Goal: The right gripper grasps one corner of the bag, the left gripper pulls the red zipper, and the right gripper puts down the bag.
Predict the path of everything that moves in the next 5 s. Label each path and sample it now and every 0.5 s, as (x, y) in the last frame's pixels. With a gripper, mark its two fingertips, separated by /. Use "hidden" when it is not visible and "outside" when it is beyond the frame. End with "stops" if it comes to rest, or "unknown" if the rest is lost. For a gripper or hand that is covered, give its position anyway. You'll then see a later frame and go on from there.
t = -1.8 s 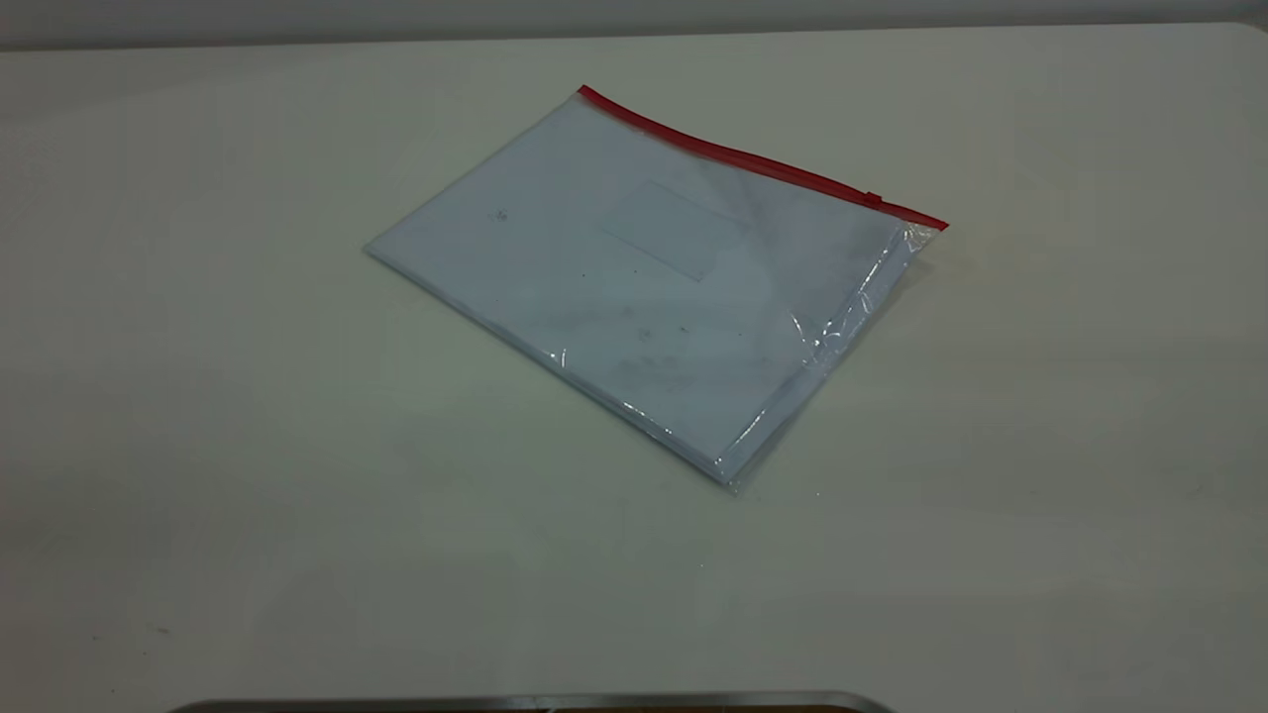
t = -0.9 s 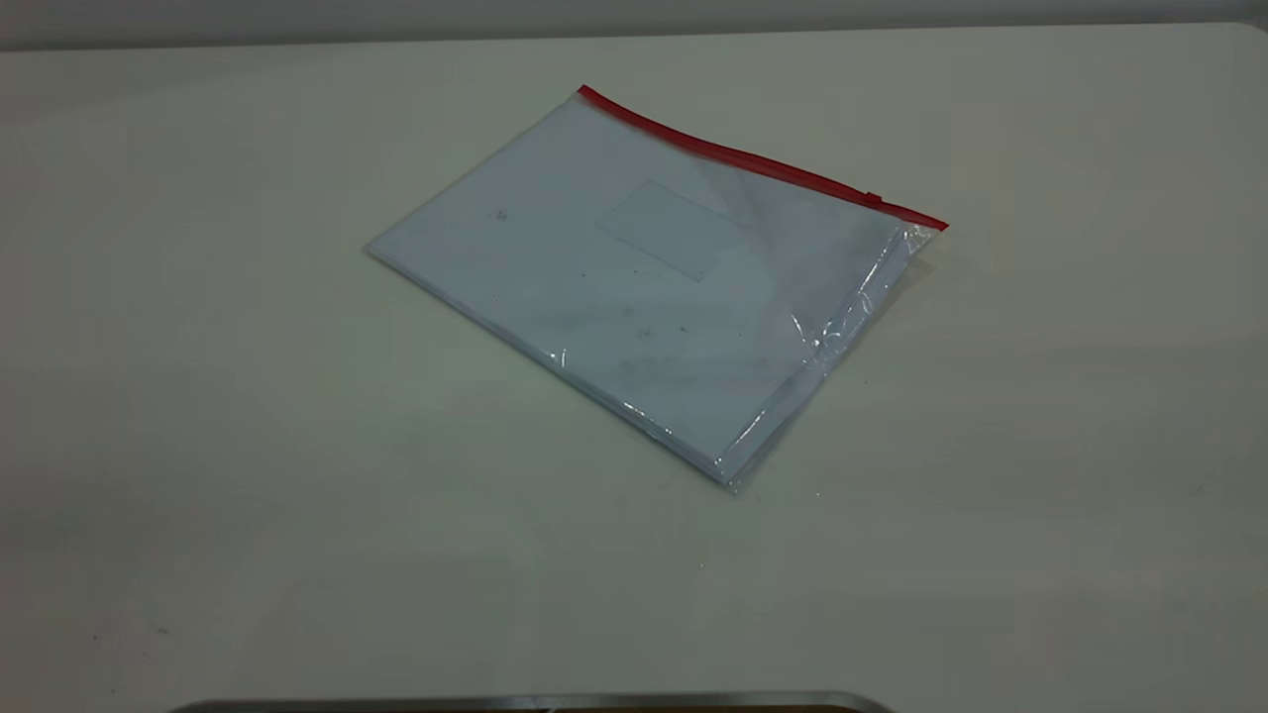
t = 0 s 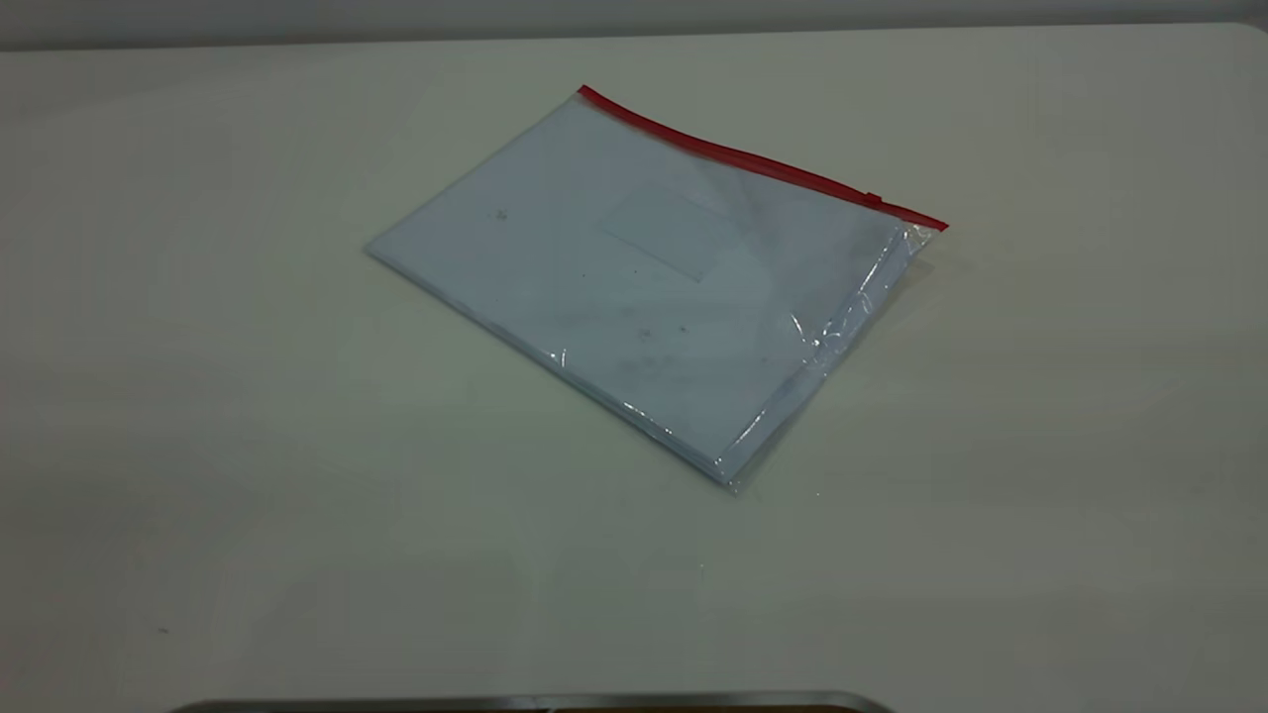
clear plastic bag with red zipper: (662, 273) (662, 273) (662, 273) (662, 273) (662, 273) (662, 273) (662, 272) (646, 292) (635, 322) (629, 341) (621, 352)
robot's left gripper: outside outside outside outside (164, 24)/(225, 14) (170, 27)/(231, 15) (176, 30)/(236, 15) (181, 30)/(234, 28) (366, 17)/(402, 54) (449, 73)/(484, 115) (449, 72)/(484, 113)
robot's right gripper: outside outside outside (1091, 152)/(1176, 176) (942, 226)/(1000, 245) (889, 256)/(934, 274) (860, 228)/(897, 247) (826, 239)/(828, 240) (830, 211)/(830, 209) (791, 201)/(793, 199) (783, 234)/(798, 226)

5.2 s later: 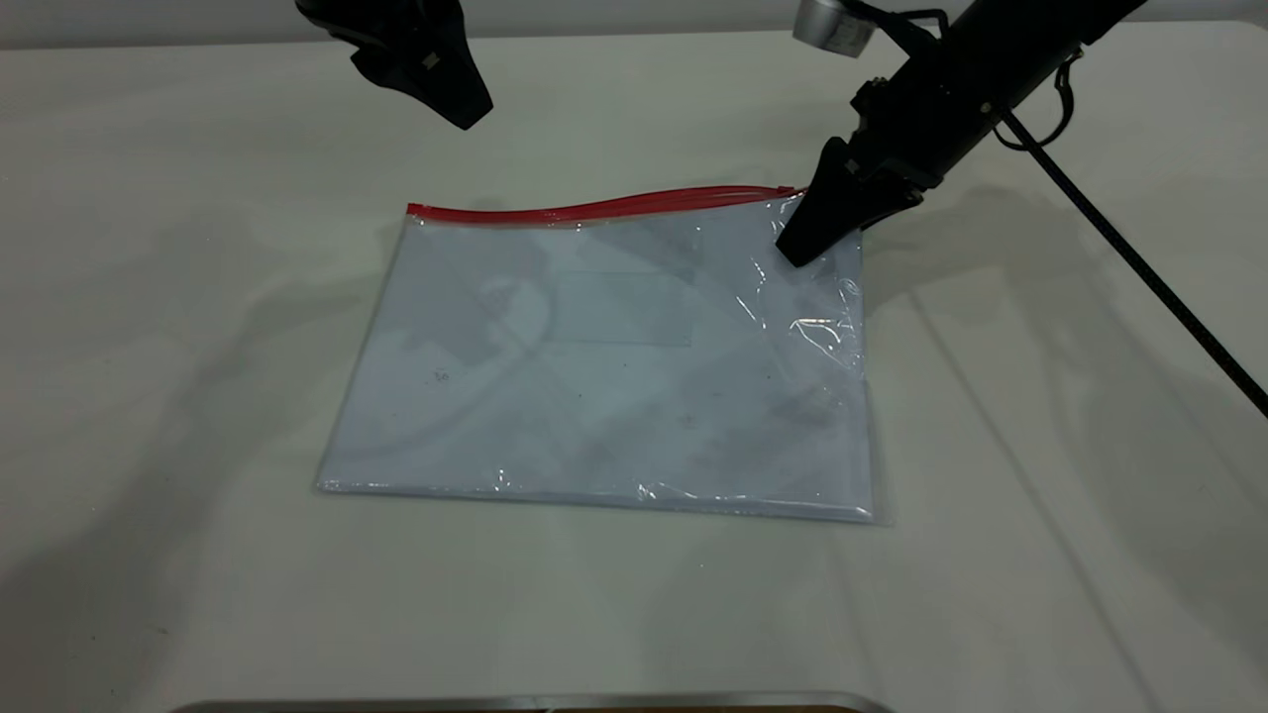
clear plastic bag with red zipper: (620, 355) (620, 355) (620, 355) (612, 357) (605, 359) (600, 360) (600, 357) (590, 342) (578, 326) (565, 326) (551, 337)
robot's left gripper: (449, 72)/(484, 113) (449, 72)/(484, 113) (449, 72)/(484, 113) (449, 72)/(484, 113) (449, 72)/(484, 113) (449, 72)/(484, 113) (449, 72)/(484, 113) (456, 74)/(493, 113) (518, 59)/(553, 95) (606, 94)/(624, 134) (643, 110)/(656, 150)
robot's right gripper: (789, 254)/(808, 248) (867, 199)/(888, 214) (828, 220)/(846, 239) (873, 210)/(891, 231) (804, 236)/(825, 250) (822, 238)/(846, 249) (783, 240)/(804, 253) (771, 219)/(772, 221) (741, 154)/(742, 153) (693, 172)/(693, 170) (690, 172)/(690, 170)

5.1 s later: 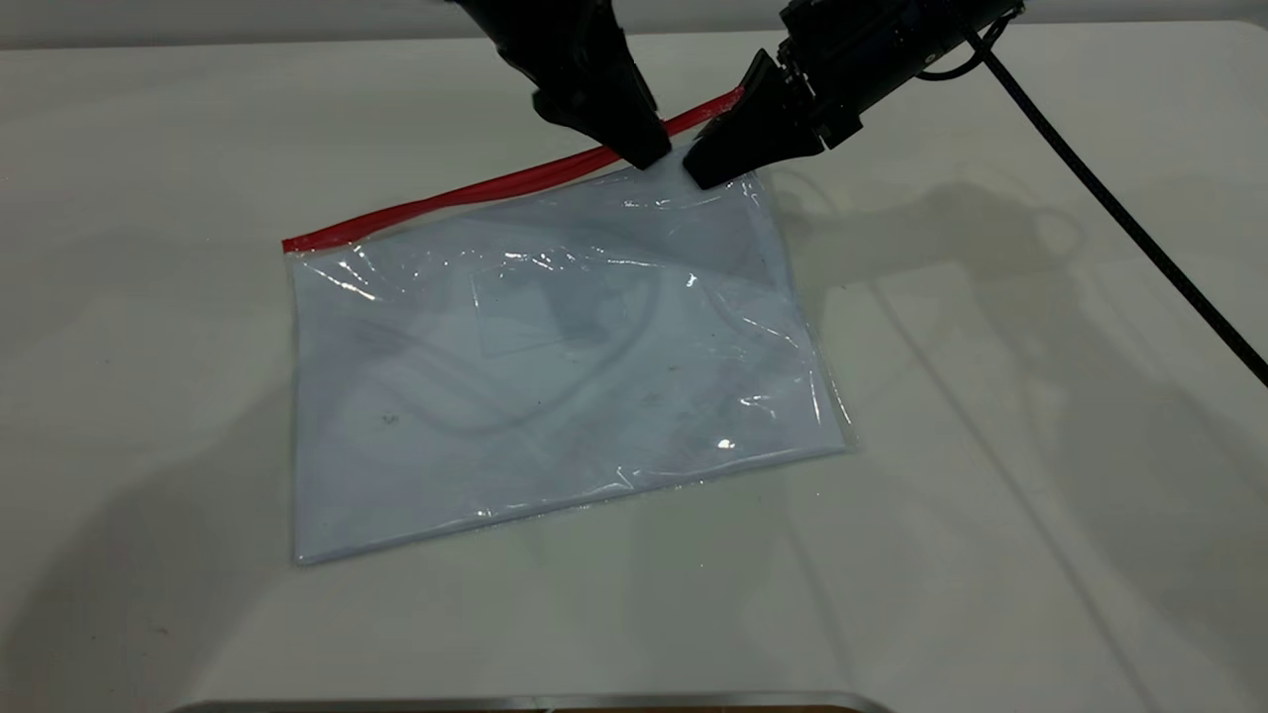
clear plastic bag with red zipper: (549, 339) (549, 339) (549, 339) (564, 327) (674, 288) (755, 272) (729, 315) stops
robot's left gripper: (651, 114)/(664, 154) (679, 112)/(690, 148) (666, 128)/(670, 142) (664, 131)/(665, 135) (572, 133)/(573, 137) (479, 154)/(481, 158) (455, 138)/(475, 163) outside outside outside outside
robot's right gripper: (690, 172)/(690, 170) (690, 172)/(690, 170) (690, 173)/(690, 171) (698, 163)/(698, 161) (834, 108)/(834, 107) (923, 93)/(924, 93) (966, 84)/(985, 88) outside outside outside outside

